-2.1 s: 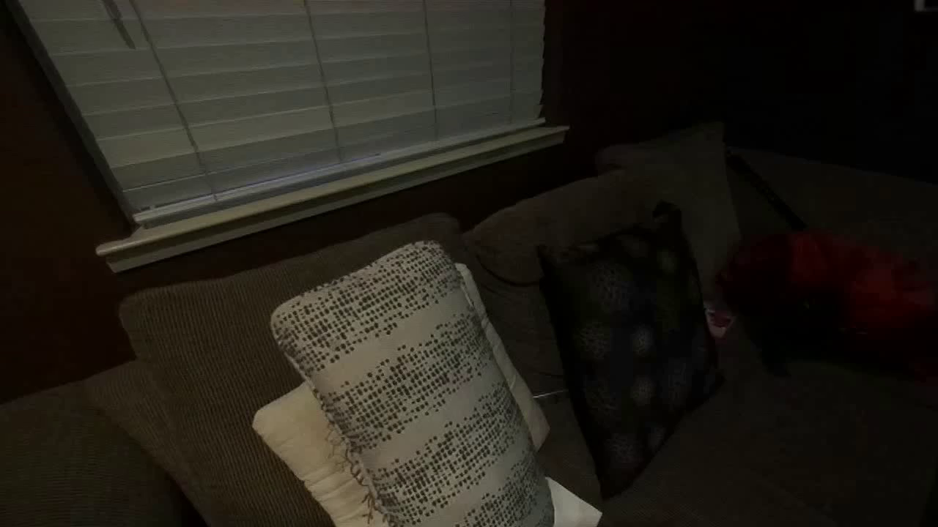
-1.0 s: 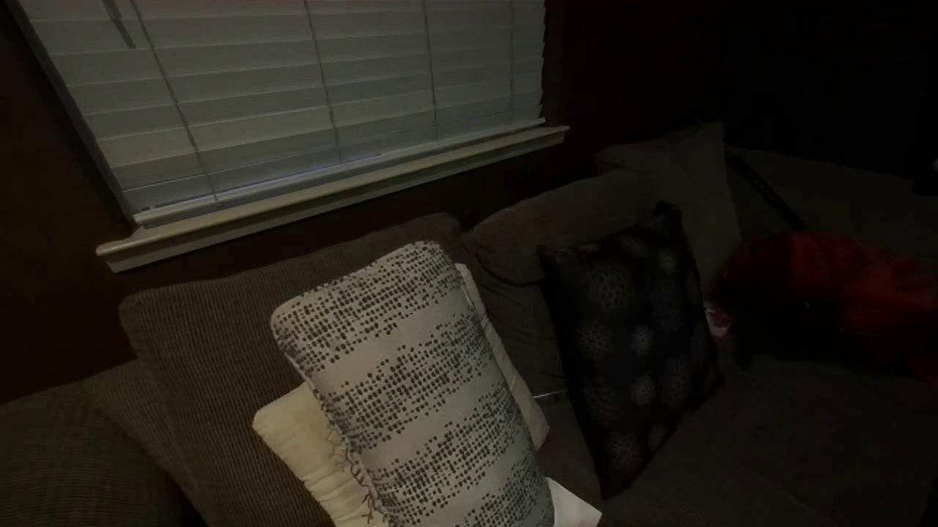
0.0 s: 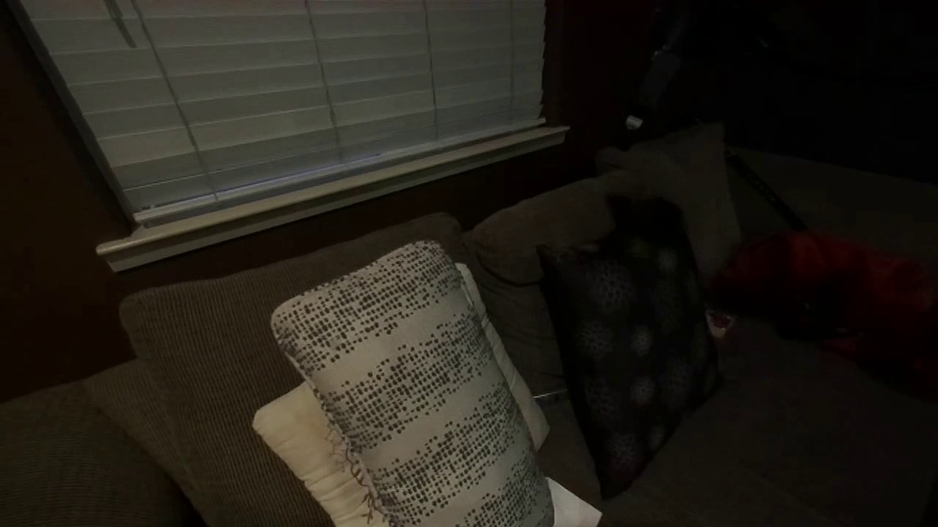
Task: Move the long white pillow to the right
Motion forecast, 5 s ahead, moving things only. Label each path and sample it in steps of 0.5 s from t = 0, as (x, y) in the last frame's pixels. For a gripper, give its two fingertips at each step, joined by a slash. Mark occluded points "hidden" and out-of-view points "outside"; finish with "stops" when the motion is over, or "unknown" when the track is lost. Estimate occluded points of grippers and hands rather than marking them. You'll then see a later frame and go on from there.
long white dotted pillow: (419, 410) (419, 410) (419, 410) (419, 410) (419, 410) (417, 410) (413, 408) (428, 367) (459, 309) (475, 287) (528, 232)
white paper sheet: (557, 518) (557, 518) (557, 518) (557, 518) (557, 518) (558, 518) (561, 517) (573, 516) (579, 514) stops
gripper: (624, 142)/(623, 148) (609, 150)/(605, 157) (557, 169)/(557, 179) (475, 217)/(477, 235) (439, 238)/(447, 254) (442, 275)/(453, 282) (433, 277)/(437, 280) (446, 221)/(447, 223) (487, 165)/(488, 164) (498, 152)/(498, 150) (575, 110)/(573, 107)

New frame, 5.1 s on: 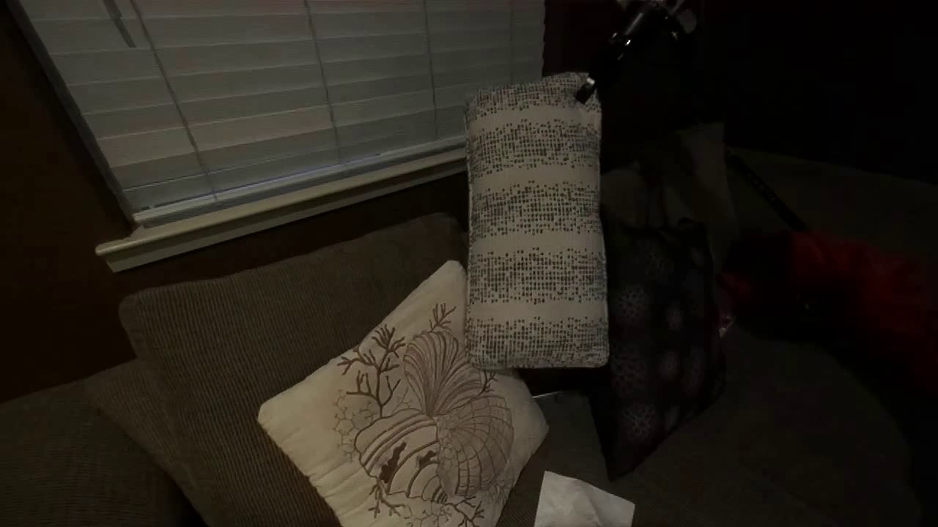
long white dotted pillow: (536, 224) (549, 217) (571, 203) (591, 216) (599, 220) stops
black patterned pillow: (649, 335) (655, 333) (660, 321) (666, 308) stops
gripper: (586, 106)/(584, 103) (603, 99)/(601, 96) (633, 93)/(629, 89) (697, 67)/(688, 59) (698, 24)/(674, 5) (651, 65)/(622, 56) (643, 91)/(618, 87) (615, 101)/(595, 99) (554, 154)/(541, 154) (553, 174)/(549, 176) (575, 170)/(572, 178)

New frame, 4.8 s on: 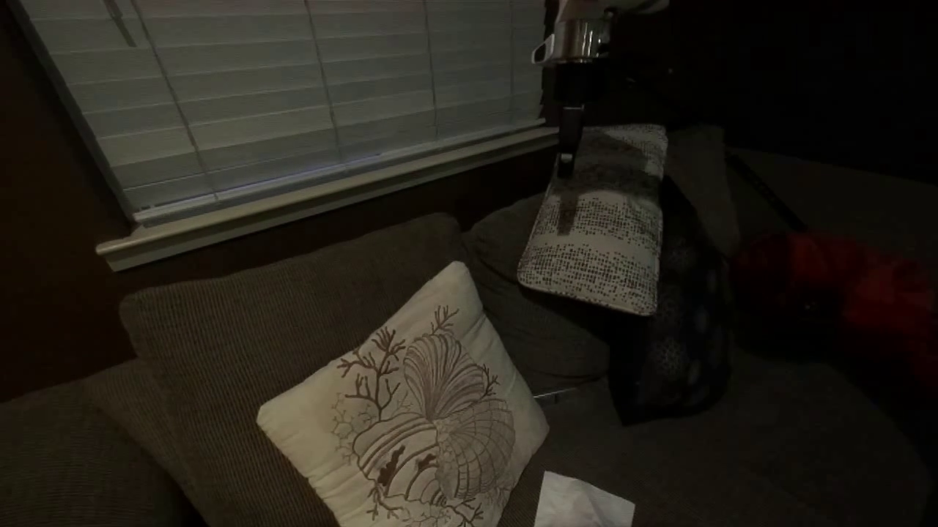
long white dotted pillow: (599, 220) (599, 220) (599, 220) (599, 220) (595, 222) (595, 222) (595, 222) (595, 222) (595, 221) (594, 212) (601, 188)
gripper: (570, 172)/(567, 178) (578, 173)/(576, 183) (577, 251)/(579, 278) (589, 258)/(599, 292) (554, 247)/(573, 283) (525, 237)/(543, 275) (521, 264)/(534, 302) (527, 266)/(538, 304) (530, 258)/(535, 278) (530, 235)/(530, 244) (539, 149)/(537, 158)

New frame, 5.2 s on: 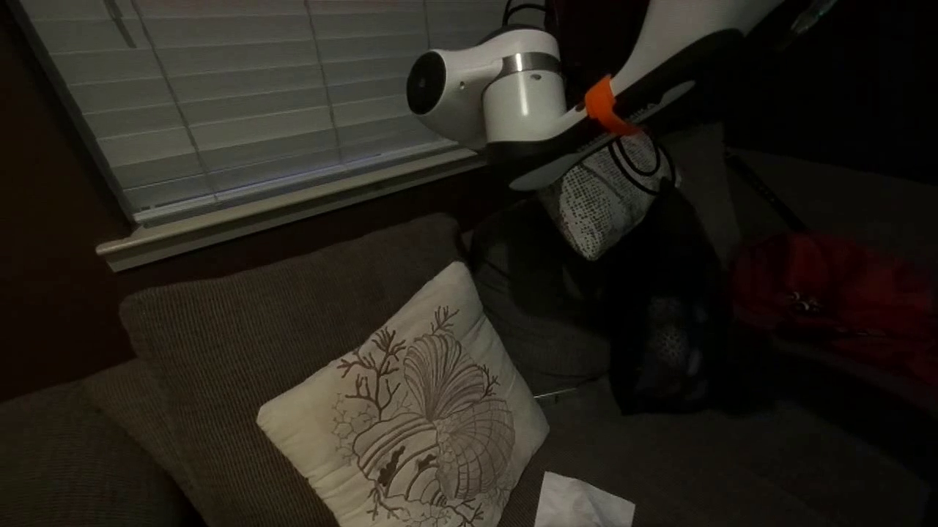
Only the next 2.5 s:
long white dotted pillow: (604, 179) (596, 158) (593, 153) (591, 156) (593, 165) (596, 177)
gripper: (538, 148)/(536, 157) (537, 114)/(534, 124) (542, 52)/(537, 62) (544, 72)/(539, 82) (545, 64)/(533, 86) (506, 8)/(470, 47)

